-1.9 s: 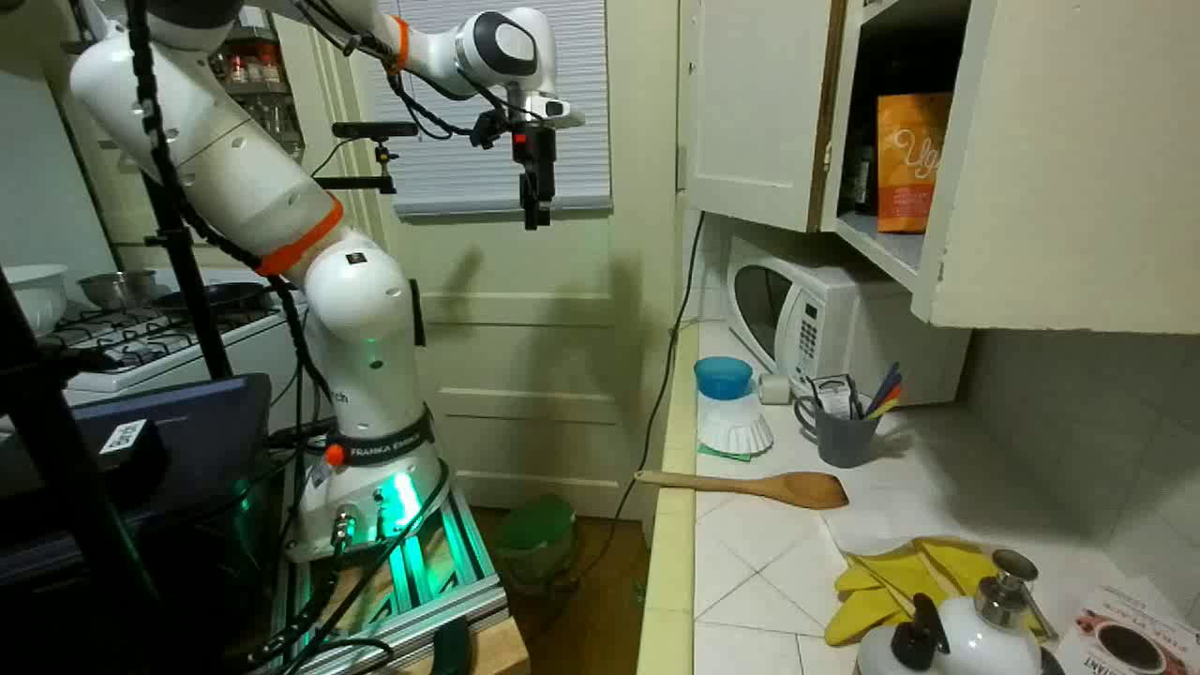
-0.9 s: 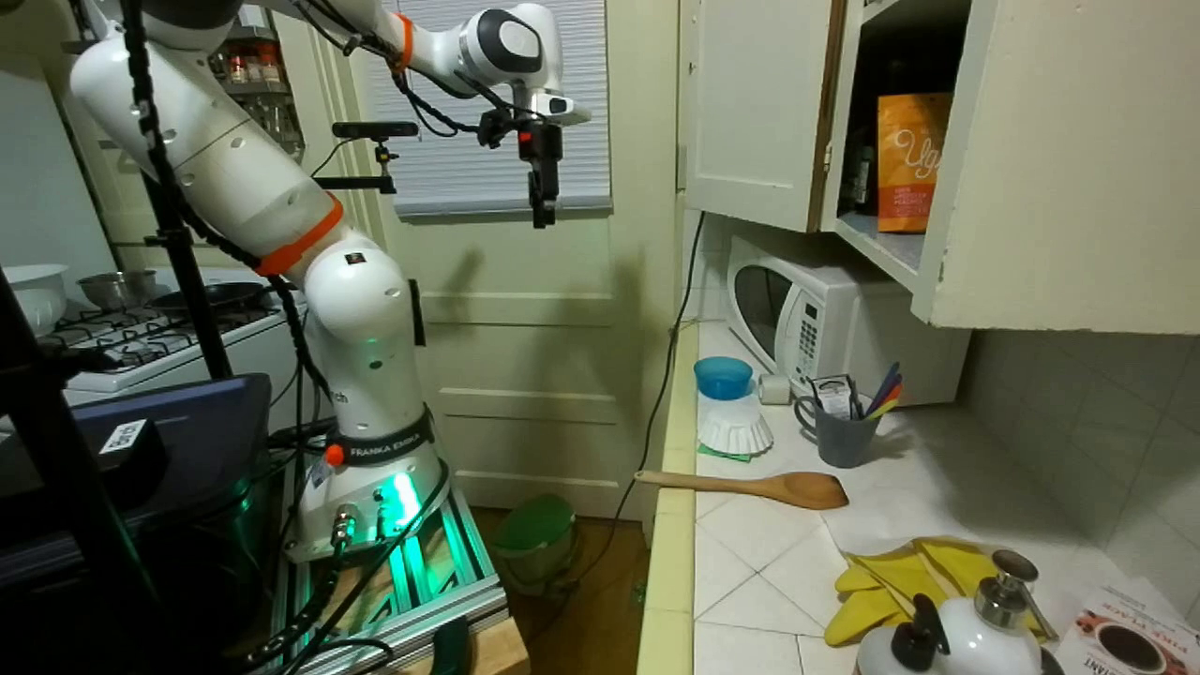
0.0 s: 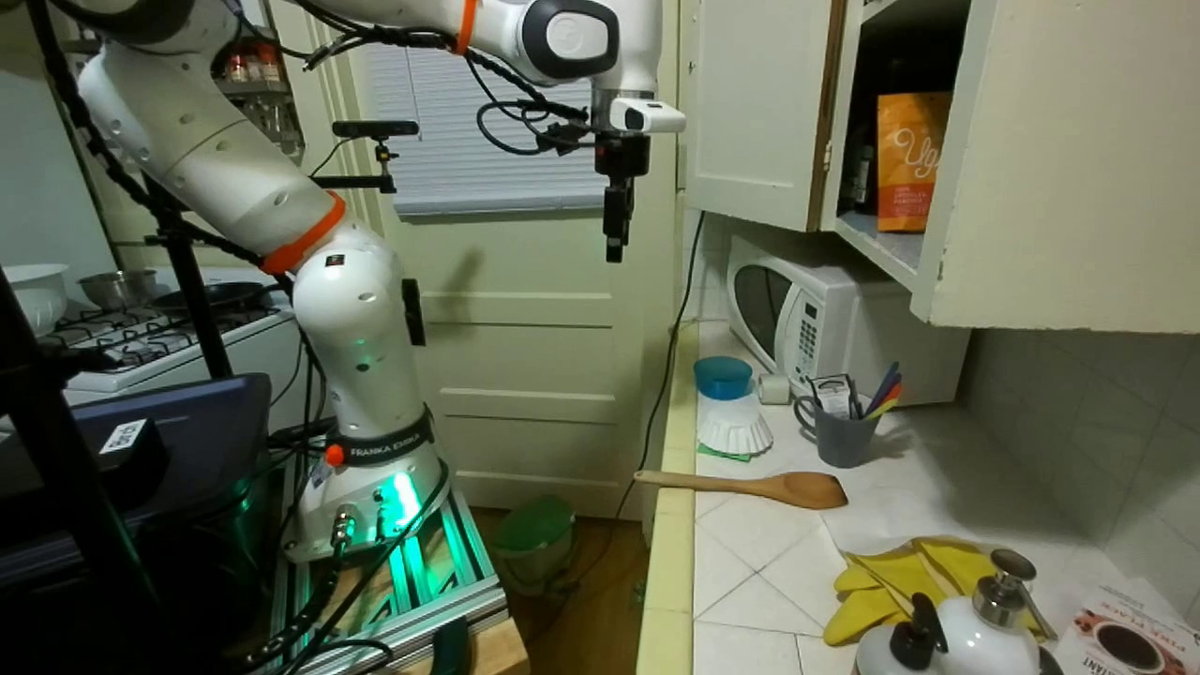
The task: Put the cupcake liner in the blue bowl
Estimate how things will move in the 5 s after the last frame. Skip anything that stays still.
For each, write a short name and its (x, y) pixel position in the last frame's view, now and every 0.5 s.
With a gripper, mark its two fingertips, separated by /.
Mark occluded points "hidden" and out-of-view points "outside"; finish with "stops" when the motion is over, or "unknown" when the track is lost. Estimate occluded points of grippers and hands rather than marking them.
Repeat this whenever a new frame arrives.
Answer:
gripper: (615, 263)/(621, 248) (616, 261)/(621, 247) (648, 308)/(650, 282) (652, 386)/(648, 346) (668, 399)/(664, 358) (676, 450)/(674, 400) (682, 457)/(680, 406) (699, 446)/(699, 394) (698, 461)/(698, 409) (711, 458)/(710, 408) (721, 459)/(720, 410)

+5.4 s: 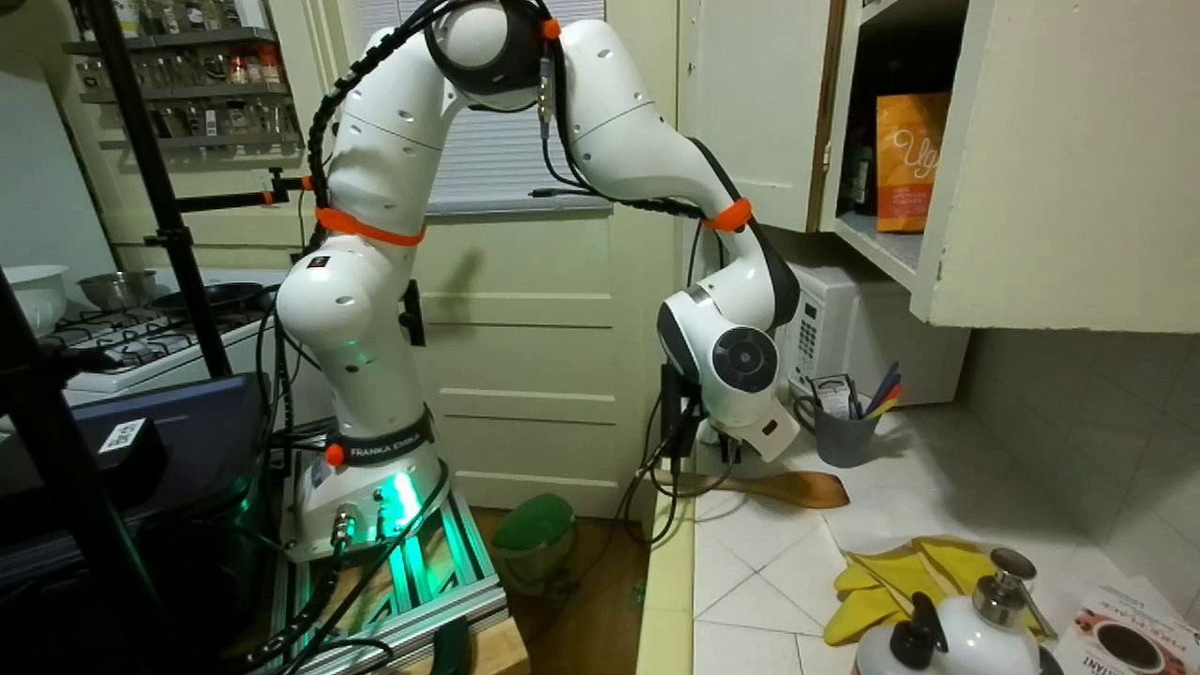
white cupcake liner: (735, 429) (737, 428) (729, 404) (719, 378) (714, 359) (712, 347) (703, 337) (708, 350) (707, 346) (724, 336) (724, 336)
gripper: (724, 445)/(723, 418) (726, 428)/(725, 424) (716, 418)/(715, 415) (704, 384)/(702, 382) (704, 357)/(702, 356) (705, 340)/(703, 340) (690, 326)/(688, 326) (696, 345)/(694, 346) (696, 331)/(695, 332) (709, 329)/(708, 330) (707, 329)/(707, 330)

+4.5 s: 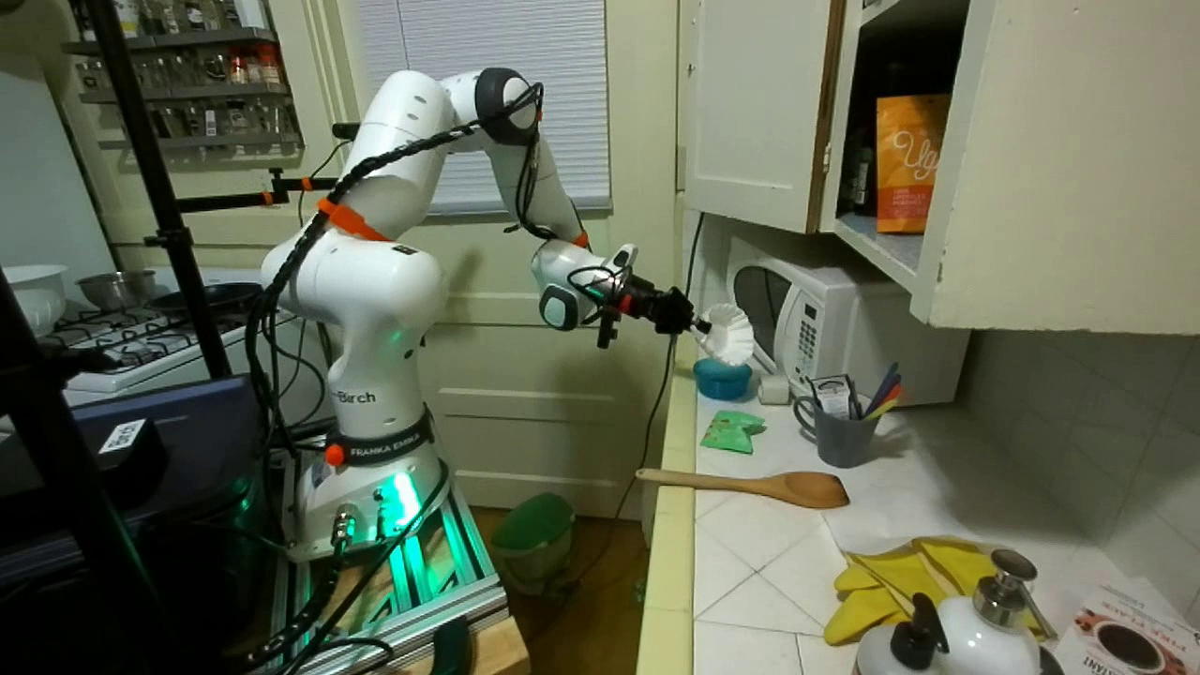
white cupcake liner: (726, 336) (724, 336) (724, 343) (724, 351) (728, 353) (731, 341) (730, 333) (728, 334) (741, 351) (739, 357) (728, 358)
gripper: (709, 328)/(708, 330) (707, 329)/(707, 330) (704, 341)/(703, 342) (704, 346)/(703, 347) (714, 347)/(713, 349) (720, 336)/(717, 342) (708, 324)/(707, 326) (707, 328)/(707, 330) (722, 344)/(722, 346) (724, 352)/(723, 354) (721, 343)/(710, 359)

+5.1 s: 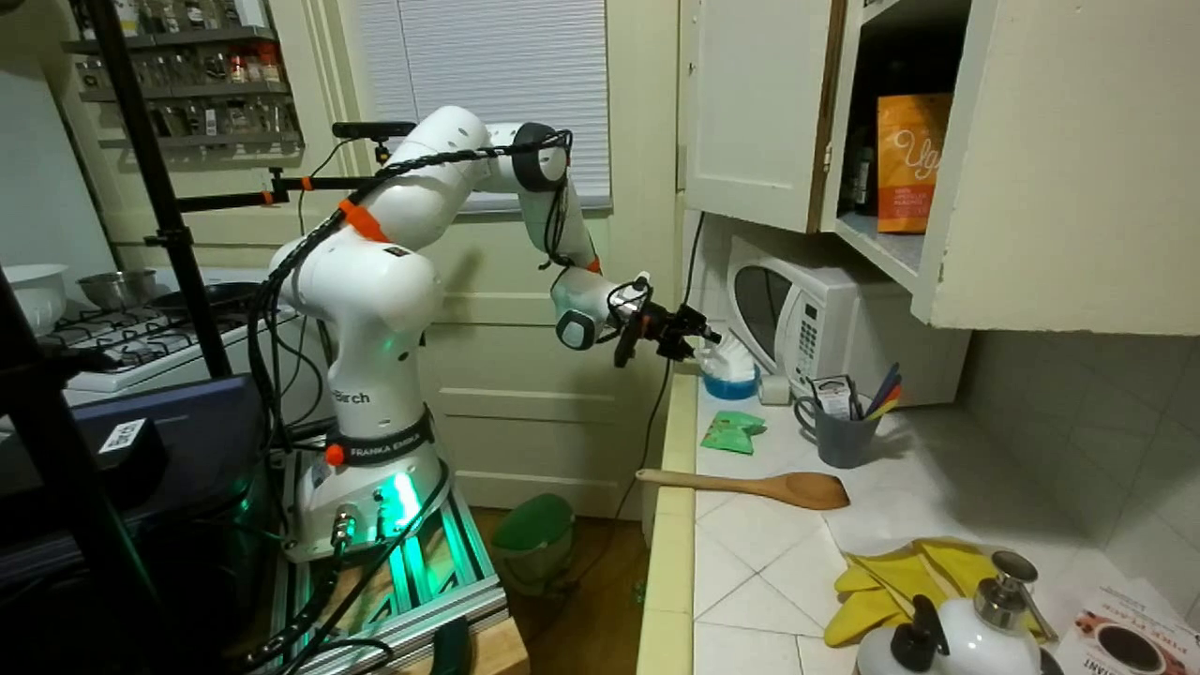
gripper: (719, 339)/(708, 356) (718, 297)/(702, 319) (704, 282)/(687, 291) (705, 264)/(684, 260) (716, 245)/(693, 227) (711, 262)/(690, 234) (712, 283)/(695, 253) (701, 309)/(692, 279) (650, 336)/(647, 310) (672, 314)/(658, 293) (702, 280)/(684, 255)

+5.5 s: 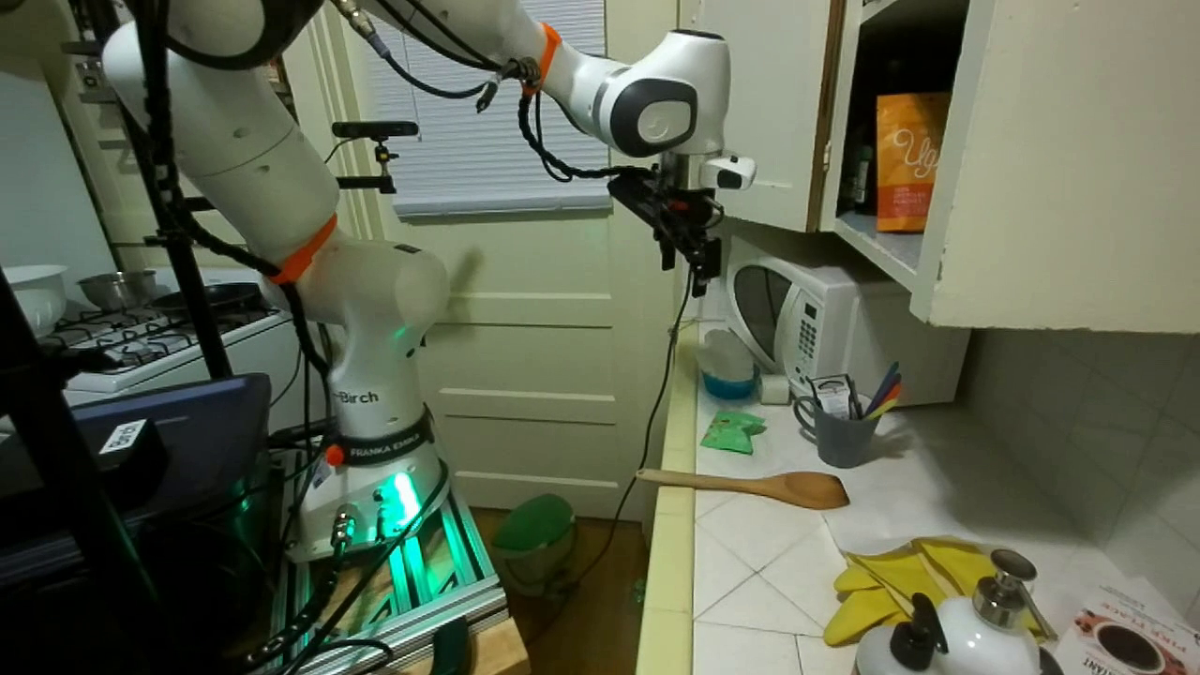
gripper: (699, 296)/(670, 272) (707, 303)/(671, 283) (702, 311)/(663, 288) (699, 325)/(660, 301) (713, 348)/(670, 328) (738, 363)/(694, 352) (735, 356)/(693, 346) (728, 354)/(698, 345) (714, 352)/(707, 350) stops

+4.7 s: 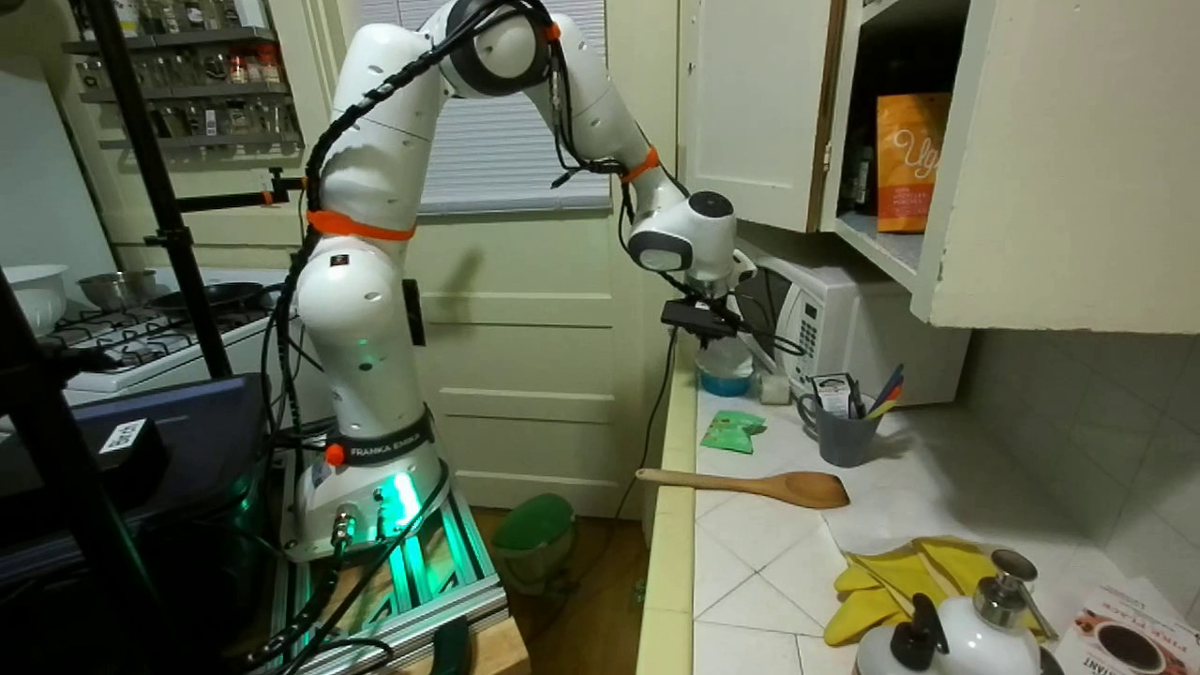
gripper: (704, 346)/(704, 346) (707, 352)/(707, 352) (706, 333)/(705, 333) (703, 331)/(702, 332) (702, 349)/(701, 350) (720, 361)/(719, 362) (705, 361)/(705, 362) (713, 358)/(701, 365) (713, 339)/(679, 352) (732, 318)/(695, 325) (736, 333)/(699, 329)

